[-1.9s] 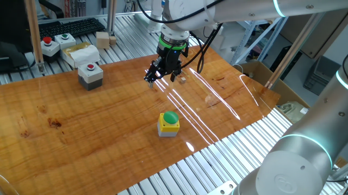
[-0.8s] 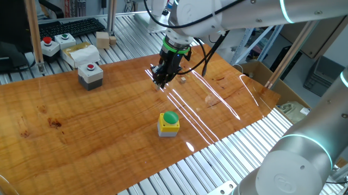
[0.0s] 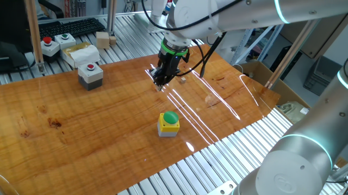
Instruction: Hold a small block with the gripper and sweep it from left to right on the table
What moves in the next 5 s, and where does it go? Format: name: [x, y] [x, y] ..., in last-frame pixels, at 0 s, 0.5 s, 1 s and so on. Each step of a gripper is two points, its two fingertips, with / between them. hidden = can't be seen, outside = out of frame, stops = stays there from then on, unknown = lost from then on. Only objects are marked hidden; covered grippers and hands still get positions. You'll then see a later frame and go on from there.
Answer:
gripper: [158, 90]/[158, 90] [159, 90]/[159, 90] [165, 89]/[165, 89] [170, 86]/[170, 86] [173, 83]/[173, 83] [177, 79]/[177, 79] stops

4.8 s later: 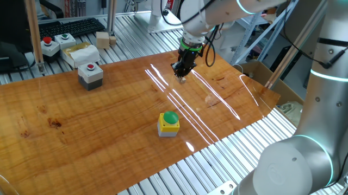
gripper: [179, 81]/[179, 81] [178, 80]/[178, 80] [181, 80]/[181, 80] [184, 78]/[184, 78] stops

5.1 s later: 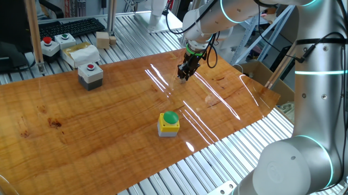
small wooden block: [183, 80] [183, 80] [183, 80] [183, 80] [182, 80] [181, 81] [178, 82] [177, 83] [176, 83] [179, 81] [182, 79]
gripper: [181, 81]/[186, 79] [182, 81]/[185, 80] [182, 81]/[185, 80] [182, 81]/[185, 80] [182, 81]/[185, 80] [179, 81]/[181, 80] [178, 82]/[181, 81] [177, 83]/[180, 82] [175, 83]/[178, 82] [176, 82]/[179, 82] [183, 79]/[185, 78]

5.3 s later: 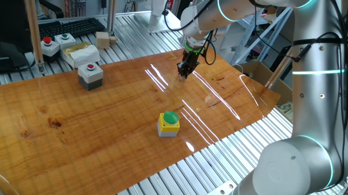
small wooden block: [183, 79] [180, 79] [177, 80] [175, 81] stops
gripper: [182, 79]/[185, 78] [180, 79]/[182, 79] [177, 80]/[180, 80] [175, 81]/[178, 81] stops

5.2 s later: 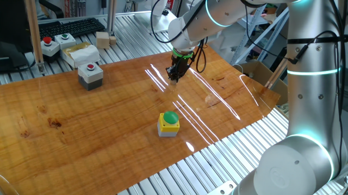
small wooden block: [173, 82] [171, 83] [168, 83] [164, 84] [160, 85] [158, 86] [156, 87] stops
gripper: [173, 82]/[176, 81] [170, 83]/[172, 82] [166, 83]/[169, 82] [163, 85]/[166, 84] [160, 86]/[163, 85] [157, 87]/[160, 86] [155, 88]/[158, 88] stops

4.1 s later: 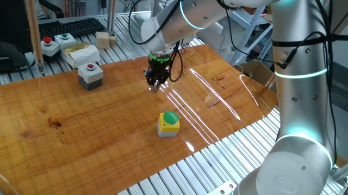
small wooden block: [154, 88] [154, 88] [154, 88] [154, 88] [154, 88] [154, 88] [153, 88] [151, 89] [148, 90] [145, 91] [143, 92]
gripper: [153, 88]/[157, 88] [154, 89]/[157, 88] [153, 89]/[157, 88] [153, 89]/[156, 88] [153, 89]/[156, 88] [153, 89]/[156, 88] [153, 89]/[156, 88] [149, 89]/[153, 88] [147, 90]/[150, 89] [144, 91]/[147, 90] [141, 92]/[145, 91]

